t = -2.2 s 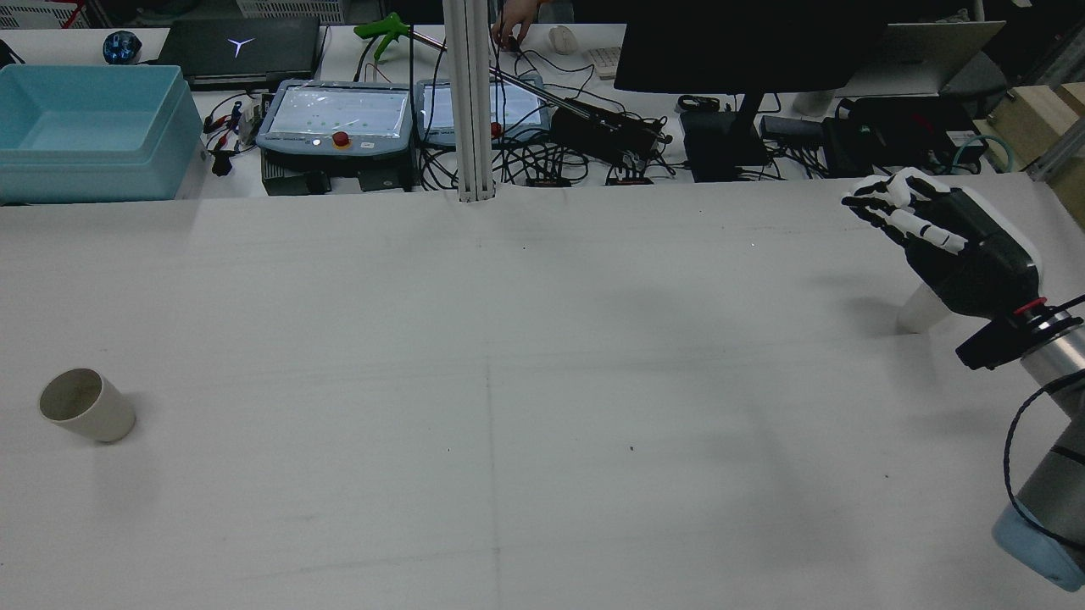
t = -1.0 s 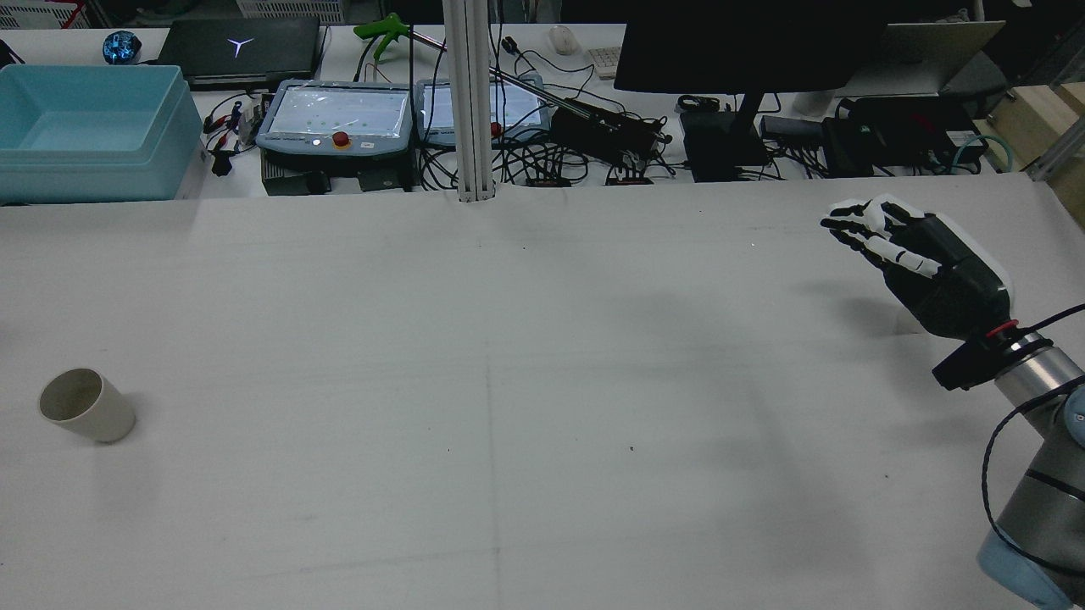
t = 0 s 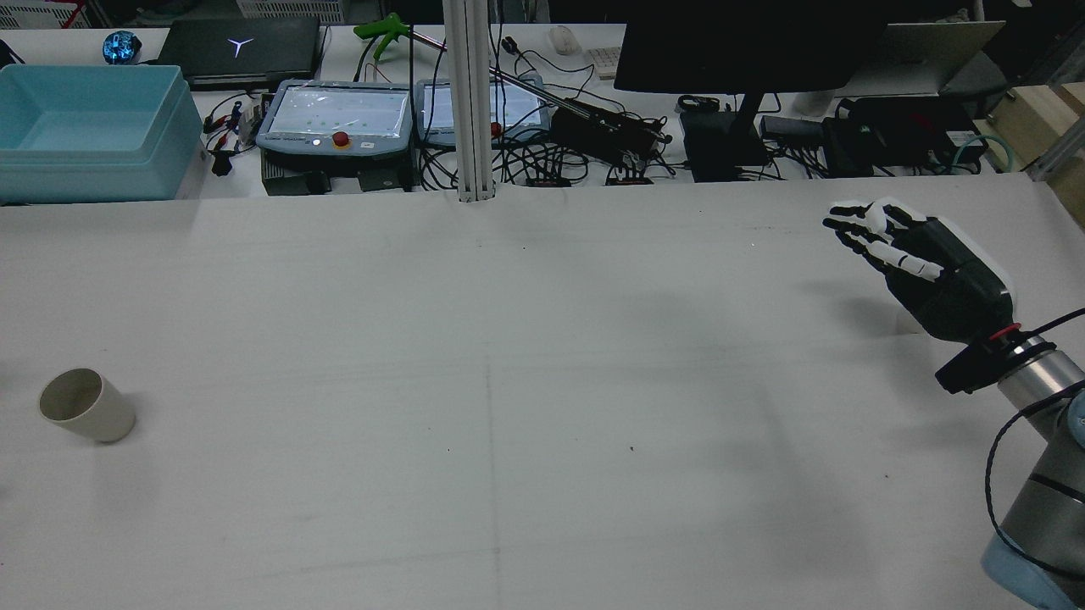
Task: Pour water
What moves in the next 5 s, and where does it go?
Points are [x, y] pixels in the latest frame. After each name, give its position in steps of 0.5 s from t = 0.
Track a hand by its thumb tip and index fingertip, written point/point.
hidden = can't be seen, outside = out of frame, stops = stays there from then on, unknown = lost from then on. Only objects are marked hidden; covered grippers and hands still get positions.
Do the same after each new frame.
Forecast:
beige cup: [86, 405] [86, 405] [86, 405] [86, 405] [86, 405] [86, 405] [86, 405] [87, 404] [91, 398] [95, 392] [81, 382]
left robot hand: outside outside outside [8, 447]/[34, 326] [24, 445]/[49, 328] [40, 444]/[63, 330] [71, 447]/[93, 337] [103, 449]/[121, 345] [117, 439]/[122, 353] [131, 429]/[124, 360] [121, 404]/[110, 353]
right robot hand: [865, 244]/[831, 210] [858, 249]/[827, 217] [859, 252]/[828, 218] [862, 254]/[829, 219] [863, 255]/[830, 220] [864, 256]/[831, 220] [865, 258]/[832, 220] [866, 260]/[833, 221] [873, 263]/[839, 222] [879, 266]/[844, 224] [920, 261]/[883, 216]

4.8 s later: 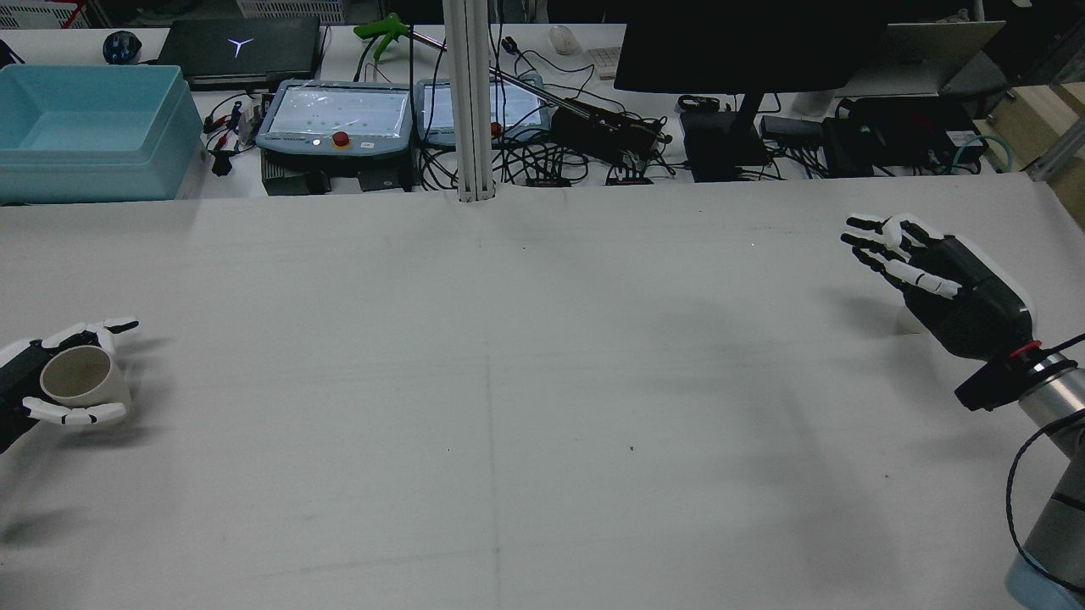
right robot hand: [883, 264]/[848, 220] [962, 257]/[923, 211] [1018, 264]/[981, 215] [1040, 292]/[1011, 240] [1063, 320]/[1042, 266] [1048, 325]/[1032, 268] [1033, 318]/[1022, 266] [1019, 310]/[1011, 264] [1011, 305]/[1005, 261] [968, 296]/[972, 264] [963, 295]/[968, 264]

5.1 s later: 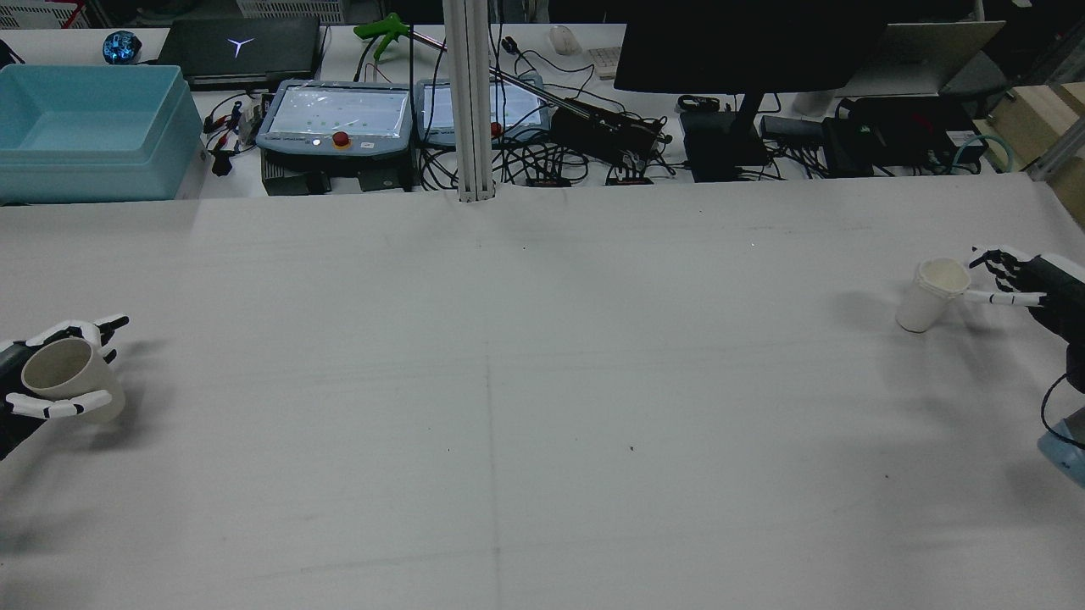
right robot hand: [963, 295]/[968, 264] [1042, 280]/[1033, 213] [1039, 280]/[1023, 222] [966, 293]/[956, 248] [962, 295]/[947, 252] [953, 293]/[941, 247] [946, 293]/[935, 250] [935, 296]/[924, 261] [941, 294]/[929, 251] [944, 302]/[932, 260] [942, 309]/[931, 266]

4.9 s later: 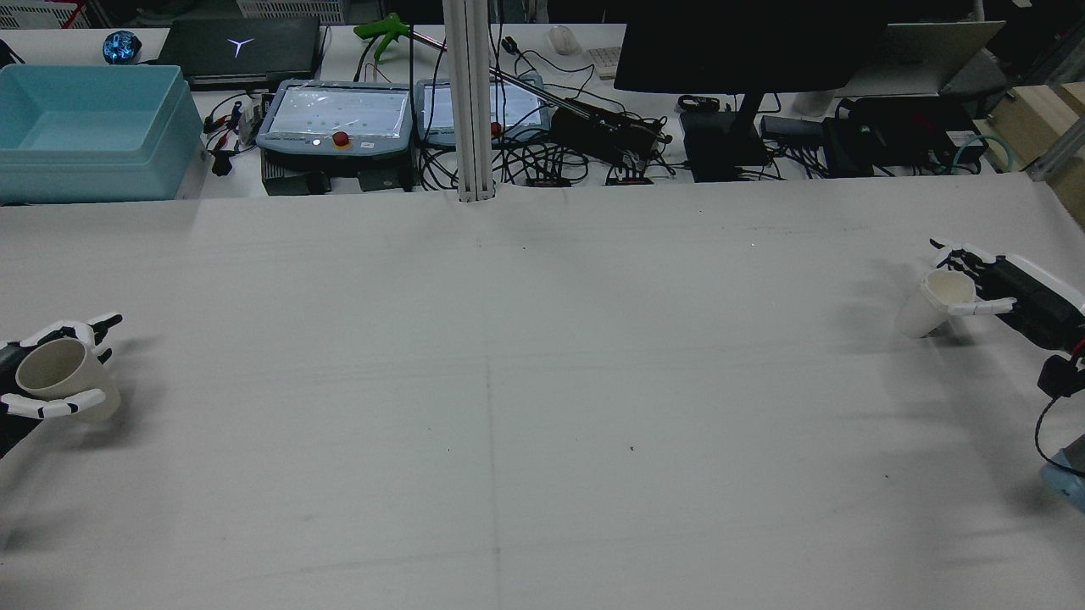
beige cup: [68, 380] [69, 382] [69, 384] [70, 385] [89, 385] [283, 387] [473, 366] [567, 340] [488, 332] [403, 326] [358, 322]
white paper cup: [934, 303] [927, 303] [919, 302] [919, 295] [933, 264] [970, 157] [911, 61] [705, 186] [792, 161] [891, 129] [944, 112]
left robot hand: [105, 395]/[92, 351] [105, 397]/[93, 353] [105, 399]/[95, 355] [105, 400]/[95, 356] [127, 403]/[116, 357] [317, 413]/[310, 362] [504, 393]/[494, 336] [596, 367]/[592, 306] [519, 358]/[514, 298] [437, 350]/[430, 292] [393, 346]/[385, 288]
right robot hand: [946, 308]/[934, 266] [929, 311]/[922, 266] [912, 313]/[910, 266] [910, 308]/[917, 273] [923, 282]/[937, 247] [951, 183]/[969, 140] [889, 97]/[909, 41] [715, 223]/[703, 161] [800, 199]/[793, 133] [895, 169]/[895, 99] [946, 152]/[949, 81]

